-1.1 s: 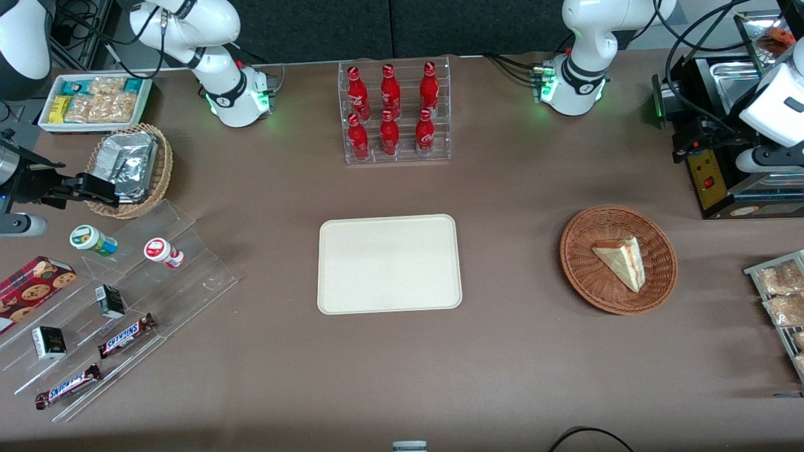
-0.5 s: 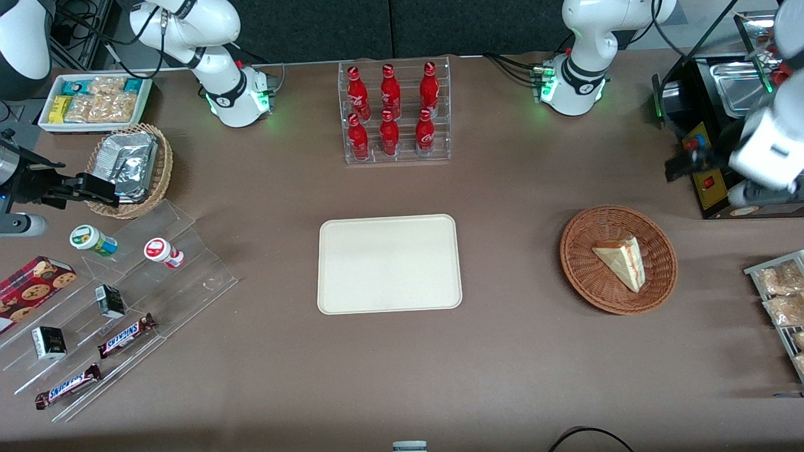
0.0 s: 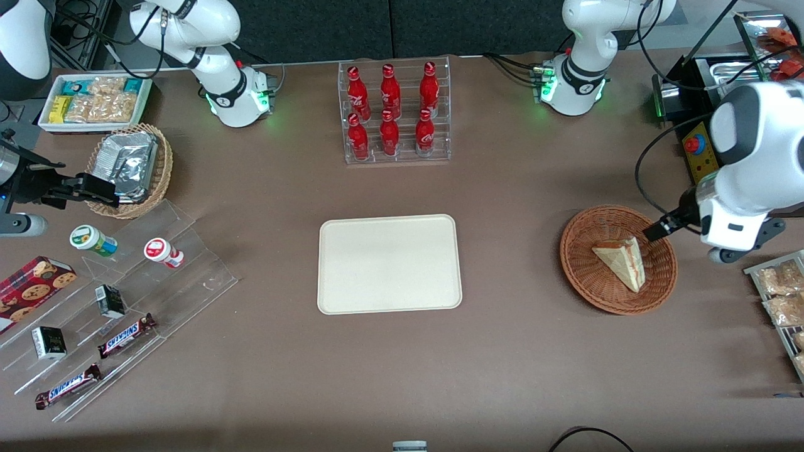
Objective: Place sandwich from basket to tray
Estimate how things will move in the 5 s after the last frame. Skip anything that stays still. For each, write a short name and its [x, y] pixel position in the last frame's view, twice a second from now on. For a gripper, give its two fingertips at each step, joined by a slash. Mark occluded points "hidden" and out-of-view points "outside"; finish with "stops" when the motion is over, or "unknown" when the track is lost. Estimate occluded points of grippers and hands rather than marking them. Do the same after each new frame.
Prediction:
triangular sandwich: [623, 262] [623, 262] [623, 262] [624, 262] [631, 260] [544, 248] [465, 241] [418, 254] [404, 258] [403, 265] [403, 265]
gripper: [647, 234]/[680, 212] [627, 253]/[651, 227] [619, 265]/[640, 240] [615, 264]/[626, 251] [623, 257]/[632, 248] [545, 243]/[551, 237] [458, 226]/[466, 223] [412, 243]/[420, 242] [407, 250]/[413, 251] [405, 256]/[412, 256] [393, 256]/[423, 252]

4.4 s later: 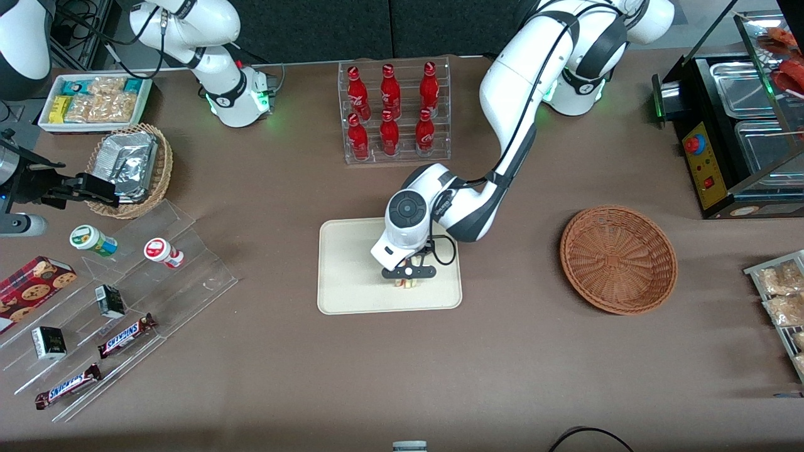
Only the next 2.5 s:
gripper: [406, 256]/[412, 255] [393, 257]/[417, 255] [429, 245]/[468, 238] [514, 224]/[557, 220] [606, 193]/[650, 194] [650, 169]/[699, 169]

